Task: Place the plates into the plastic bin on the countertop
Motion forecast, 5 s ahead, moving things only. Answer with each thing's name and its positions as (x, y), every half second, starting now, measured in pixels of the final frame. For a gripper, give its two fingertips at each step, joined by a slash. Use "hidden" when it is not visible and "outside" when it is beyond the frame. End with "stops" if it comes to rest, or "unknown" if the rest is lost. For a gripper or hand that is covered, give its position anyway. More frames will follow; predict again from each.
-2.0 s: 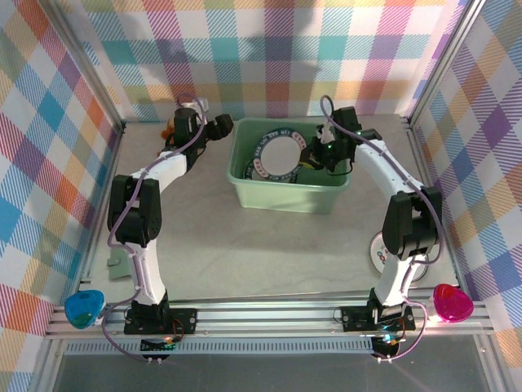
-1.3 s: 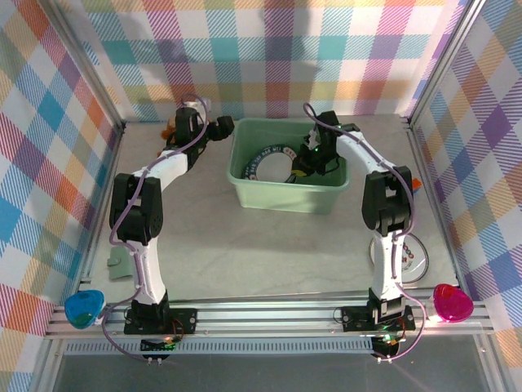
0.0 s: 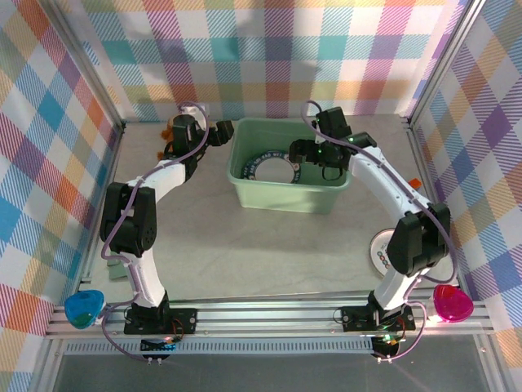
white plate with red characters: (399, 256) (399, 256) (399, 256) (399, 256) (399, 256) (399, 255) (394, 252) (387, 250) stops
robot's left gripper: (212, 124)/(230, 122) (211, 126)/(229, 122) (210, 131)/(227, 126) (212, 135)/(229, 131) (220, 137)/(237, 133) (221, 139)/(238, 135) (222, 141)/(239, 138) stops
robot's right gripper: (296, 155)/(323, 157) (344, 152)/(376, 162) (381, 197)/(409, 214) (391, 214)/(417, 232) (400, 225)/(425, 244) (407, 232)/(430, 253) (404, 229)/(425, 250) (396, 223)/(414, 246) (397, 223)/(417, 246) (399, 218)/(423, 236) (392, 229)/(419, 241)

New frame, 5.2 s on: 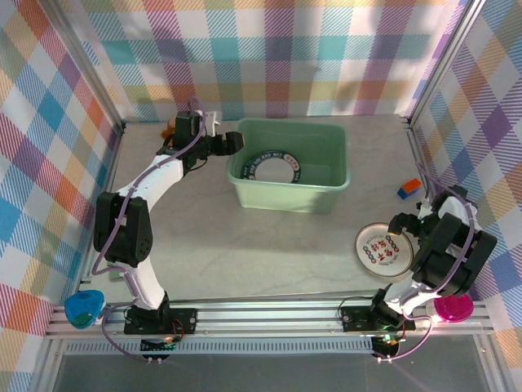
white plate with red characters: (384, 250) (384, 250) (375, 240) (367, 233) (363, 232) (359, 231) (353, 226) (354, 218) (365, 206) (350, 173) (329, 134)
robot's left gripper: (226, 141)/(243, 140) (224, 141)/(241, 139) (224, 140)/(240, 139) (224, 141)/(240, 139) (224, 145)/(240, 142) (224, 145)/(240, 142) (224, 146)/(240, 143) (224, 146)/(240, 143) (223, 142)/(239, 139) (221, 134)/(238, 131) (219, 124)/(235, 120)
robot's right gripper: (393, 233)/(419, 245) (386, 239)/(414, 247) (379, 229)/(403, 237) (377, 216)/(394, 228) (373, 214)/(390, 230) (370, 227)/(385, 240) (372, 232)/(379, 237) (378, 224)/(380, 226) (386, 213)/(386, 214) (413, 179)/(414, 179) (393, 114)/(393, 114)

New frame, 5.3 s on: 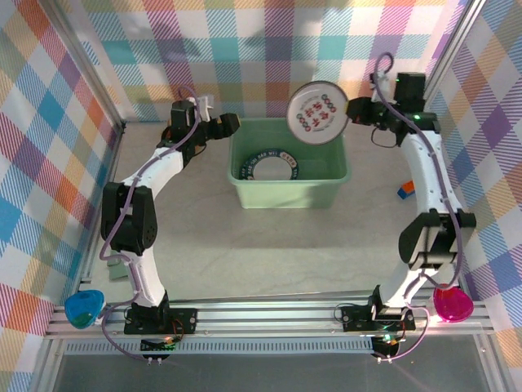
white plate with red characters: (318, 113) (285, 126) (275, 149) (270, 164) (271, 167) (272, 169) (271, 169) stops
robot's left gripper: (222, 122)/(237, 119) (223, 117)/(238, 114) (217, 115)/(233, 111) (212, 115)/(228, 111) (213, 113)/(229, 110) (214, 115)/(230, 112) (198, 129)/(217, 125) (168, 172)/(192, 168) (164, 193)/(190, 191) stops
robot's right gripper: (346, 107)/(347, 107) (311, 115)/(311, 115) (297, 141)/(297, 141) (293, 157)/(293, 157) (294, 157)/(297, 157) (290, 153)/(302, 154) (291, 123)/(310, 118) (350, 163)/(381, 164) (355, 159)/(384, 163) (354, 156)/(383, 158) (354, 156)/(382, 157)

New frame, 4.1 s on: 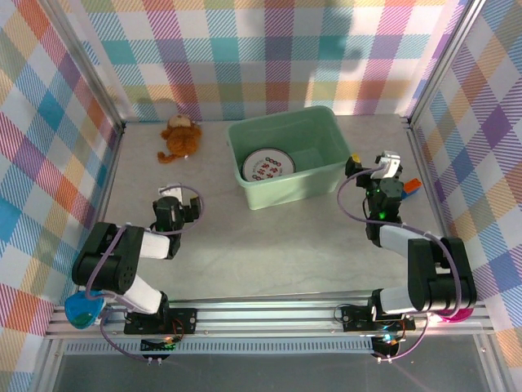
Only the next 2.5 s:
robot's right gripper: (355, 157)/(384, 161) (354, 156)/(383, 157) (354, 156)/(382, 157) (362, 190)/(391, 194) (344, 184)/(370, 184) (342, 189)/(368, 188)

